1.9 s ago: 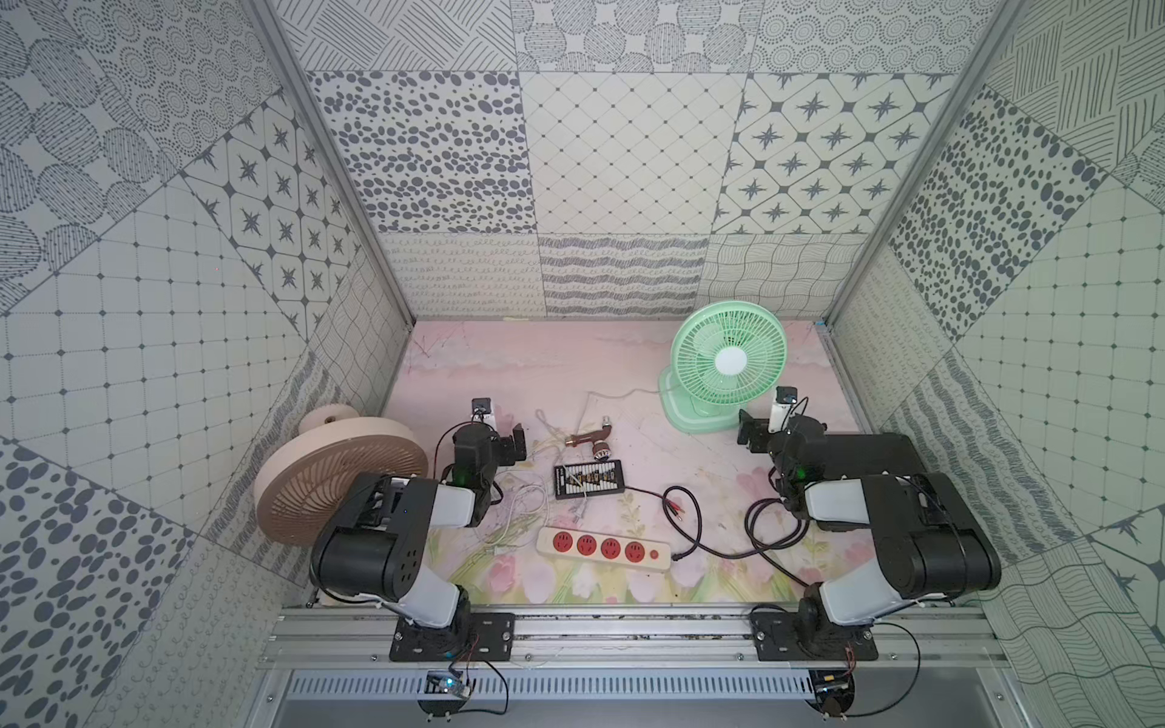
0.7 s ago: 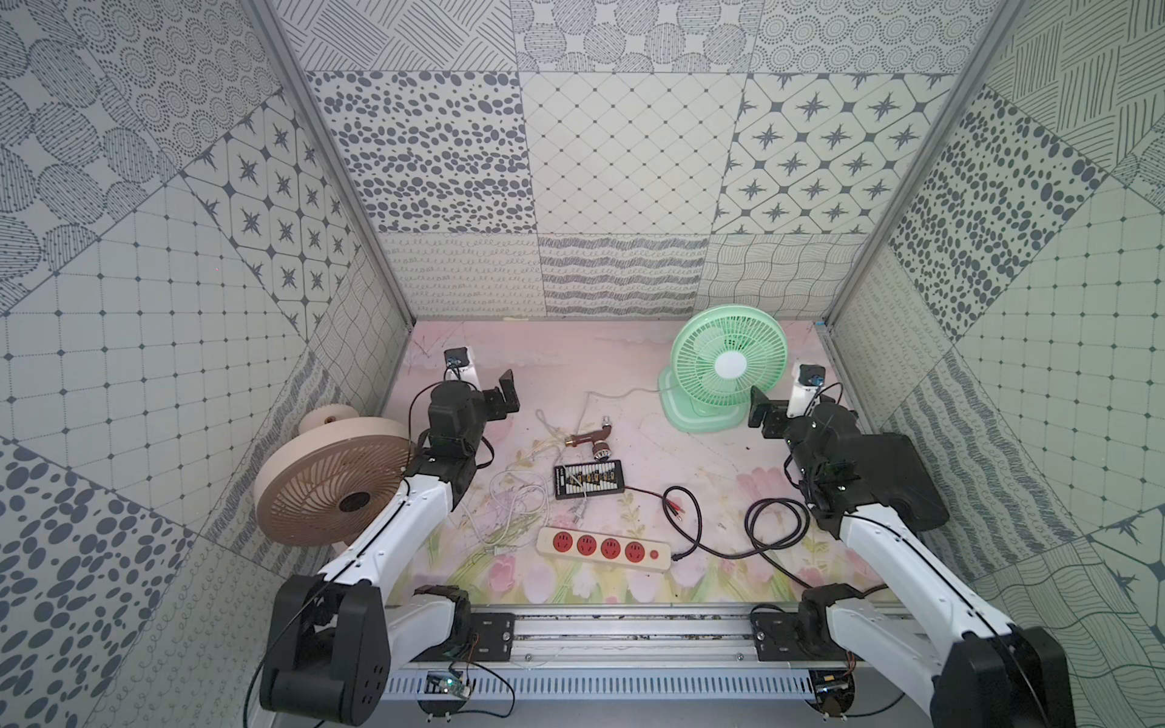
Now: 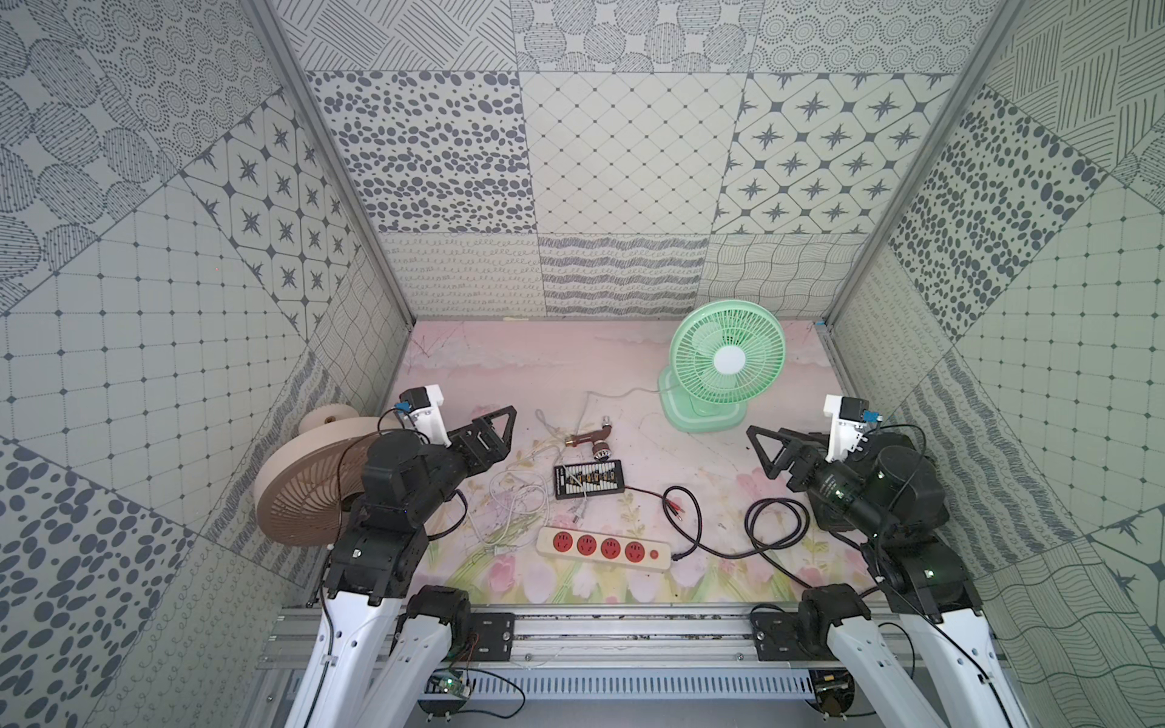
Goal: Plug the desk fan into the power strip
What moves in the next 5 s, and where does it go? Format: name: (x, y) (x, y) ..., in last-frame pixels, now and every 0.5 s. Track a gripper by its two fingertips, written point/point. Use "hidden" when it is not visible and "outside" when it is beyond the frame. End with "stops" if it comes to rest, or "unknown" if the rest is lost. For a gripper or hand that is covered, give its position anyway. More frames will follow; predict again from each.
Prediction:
black connector board: (588, 479) (588, 479) (588, 479) (588, 479) (588, 479) (590, 472) (593, 456) stops
green fan's white plug: (579, 515) (579, 515) (579, 515) (579, 515) (579, 515) (579, 508) (580, 492) (581, 486) (581, 486) (581, 486) (583, 475)
robot's left gripper: (479, 427)/(513, 412) (503, 480)/(529, 449) (532, 513)/(563, 489) (545, 523)/(573, 507) (562, 508)/(589, 493) (574, 491)/(601, 477) (576, 461)/(602, 448) (562, 456)/(588, 442) (566, 468)/(587, 457) (574, 477)/(590, 469) (584, 468)/(585, 468)
robot's right gripper: (748, 429)/(777, 432) (678, 467)/(702, 470) (642, 494)/(671, 487) (638, 486)/(660, 482) (622, 493)/(644, 486) (613, 498)/(635, 490) (613, 473)/(636, 468) (623, 475)/(659, 463) (638, 484)/(676, 477) stops

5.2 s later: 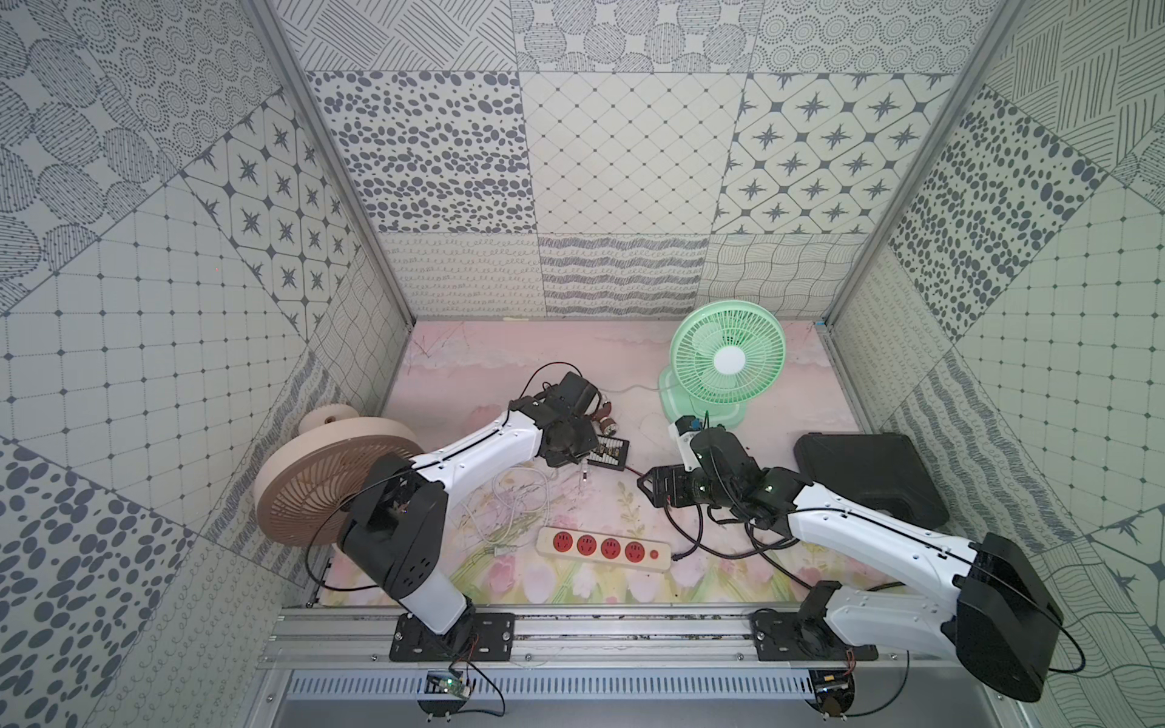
green fan's white plug: (584, 468) (601, 373) (631, 325) (651, 378) (642, 458) (654, 465) (657, 468) stops
robot's left gripper: (581, 449)/(583, 449) (598, 342)/(599, 341) (637, 243)/(639, 242) (654, 366)/(655, 365) (650, 434)/(652, 433) (666, 442)/(667, 441) (674, 448)/(675, 448) (666, 452)/(683, 443) (616, 462)/(647, 461) (609, 473)/(632, 477) (576, 513)/(611, 509)
robot's right gripper: (638, 483)/(675, 478) (654, 472)/(690, 471) (670, 462)/(704, 463) (701, 454)/(729, 457) (684, 460)/(694, 454) (668, 459)/(669, 454) (659, 471)/(659, 465) (659, 470)/(659, 468) (664, 457)/(666, 456) (665, 450)/(666, 450) (673, 456)/(676, 455)

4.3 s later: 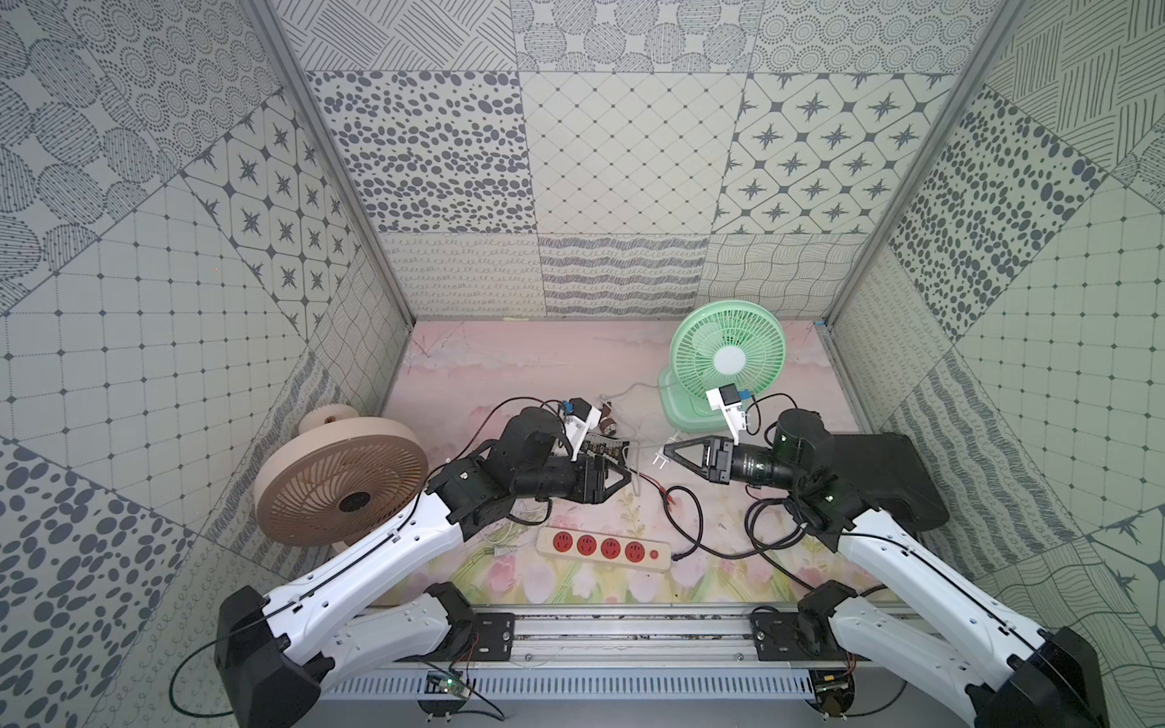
cream power strip with red sockets: (604, 548) (604, 548) (604, 548) (607, 544) (618, 524) (624, 510) stops
green fan's white plug: (659, 457) (662, 463) (666, 469) (668, 474) (669, 480) (665, 489) (653, 494) (643, 501) (636, 507) stops
robot's left gripper: (609, 474)/(630, 478) (597, 485)/(627, 486) (544, 565)/(586, 549) (566, 564)/(606, 541) (579, 503)/(617, 481) (585, 468)/(620, 446) (563, 490)/(600, 468) (553, 507)/(589, 484) (548, 515)/(583, 492) stops
robot's right gripper: (665, 451)/(666, 451) (670, 452)/(672, 451) (669, 463)/(672, 462) (670, 465)/(674, 464) (677, 470)/(682, 469) (665, 484)/(670, 481) (653, 486)/(658, 483) (642, 494)/(648, 491) (630, 500)/(636, 497) stops

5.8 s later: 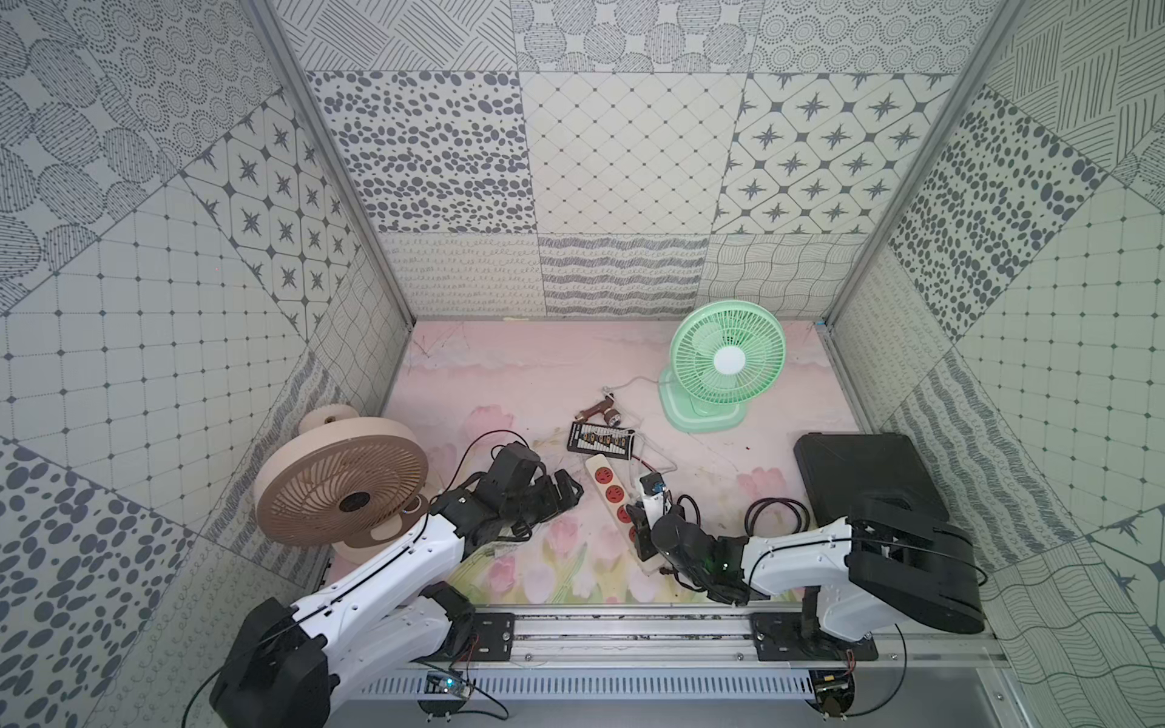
robot's left gripper: (545, 513)/(581, 491) (544, 512)/(580, 490) (543, 512)/(579, 490) (541, 514)/(578, 491) (541, 511)/(577, 489) (535, 513)/(571, 491) (520, 522)/(558, 498) (500, 535)/(540, 508) (494, 542)/(536, 514) (513, 536)/(548, 518) (529, 532)/(558, 521)
robot's right gripper: (628, 512)/(634, 508) (628, 513)/(634, 510) (628, 515)/(635, 512) (626, 514)/(633, 511) (625, 514)/(633, 510) (623, 538)/(642, 524) (635, 561)/(663, 540) (634, 548)/(655, 534) (626, 541)/(664, 517) (650, 510)/(686, 494) (652, 515)/(684, 499)

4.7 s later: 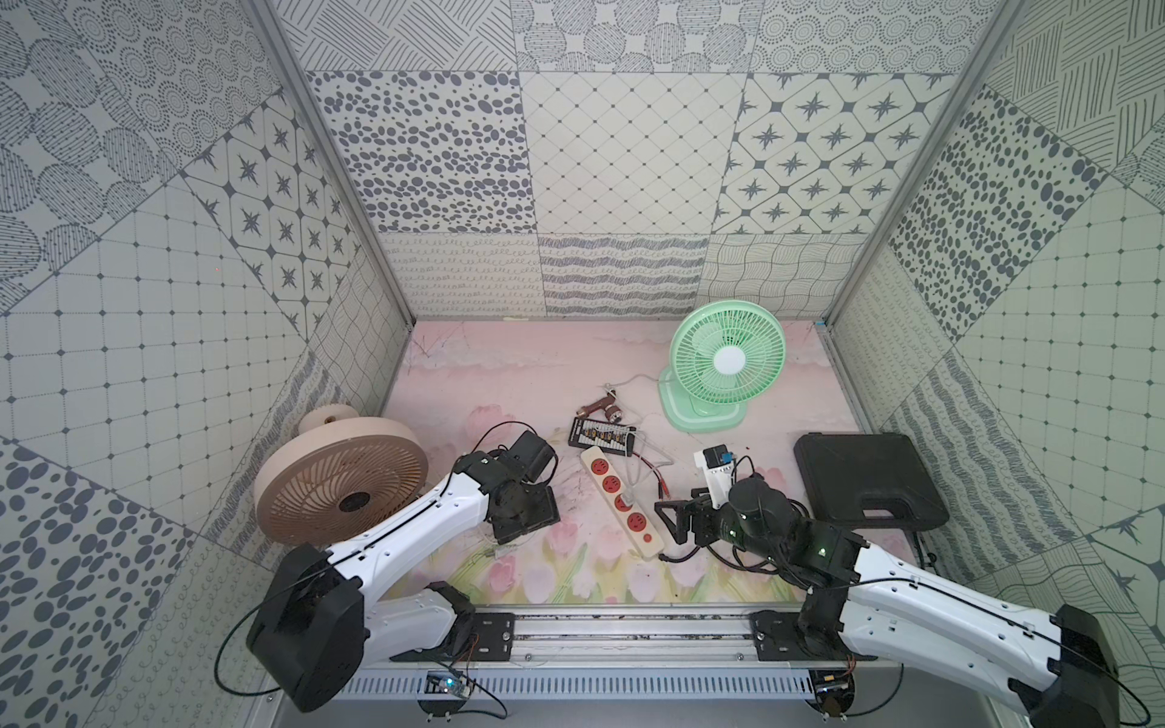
beige fan's white plug: (504, 550) (504, 550) (524, 571) (531, 546) (547, 526) (565, 511) (579, 504) (582, 501) (582, 499) (607, 486) (629, 470)
robot's left gripper: (522, 534)/(554, 520) (534, 532)/(556, 524) (542, 531)/(543, 530) (546, 501)/(547, 501) (558, 469)/(559, 468) (567, 462)/(568, 462) (577, 459)/(578, 458) (577, 458)/(578, 457) (578, 459)/(580, 457) (556, 468)/(598, 447) (544, 483)/(589, 470)
robot's right gripper: (655, 507)/(690, 494) (657, 522)/(683, 507) (656, 522)/(686, 506) (647, 527)/(678, 511) (627, 522)/(655, 507) (595, 520)/(626, 502) (581, 508)/(604, 498) (572, 504)/(590, 498) (574, 503)/(581, 500) (596, 497)/(603, 495) (622, 475)/(628, 474)

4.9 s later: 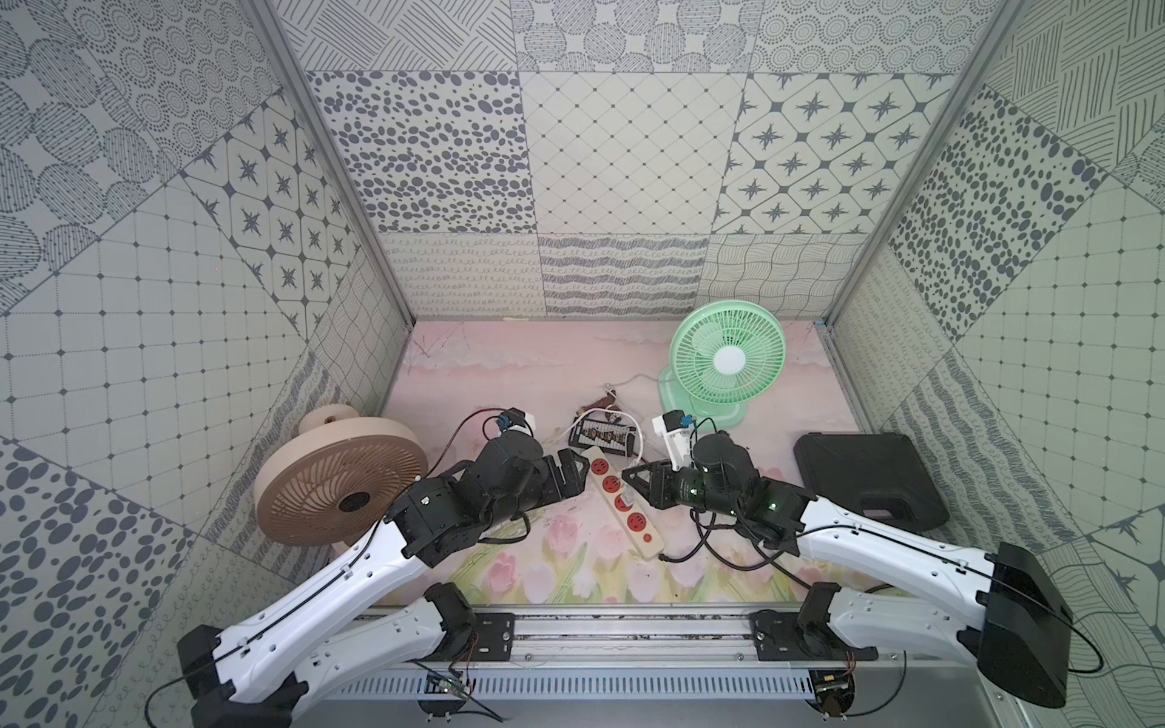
beige fan's white plug: (630, 470) (620, 471) (615, 471) (613, 476) (612, 480) (613, 482) (618, 488) (619, 491) (620, 493) (605, 417) (595, 375)
robot's left gripper: (544, 480)/(588, 466) (569, 499)/(597, 498) (588, 492)/(608, 496) (596, 492)/(610, 497) (611, 496)/(612, 497) (615, 495)/(617, 496) (620, 497)/(621, 498) (619, 497)/(620, 498) (597, 482)/(624, 507) (557, 474)/(604, 497) (530, 491)/(577, 499)
robot's right gripper: (622, 475)/(628, 474) (617, 470)/(621, 471) (610, 474)/(614, 475) (612, 479)/(615, 481) (612, 485)/(615, 487) (618, 478)/(627, 487) (620, 481)/(624, 486) (622, 489)/(627, 494) (623, 494)/(626, 497) (606, 433)/(610, 433) (590, 305)/(596, 303)

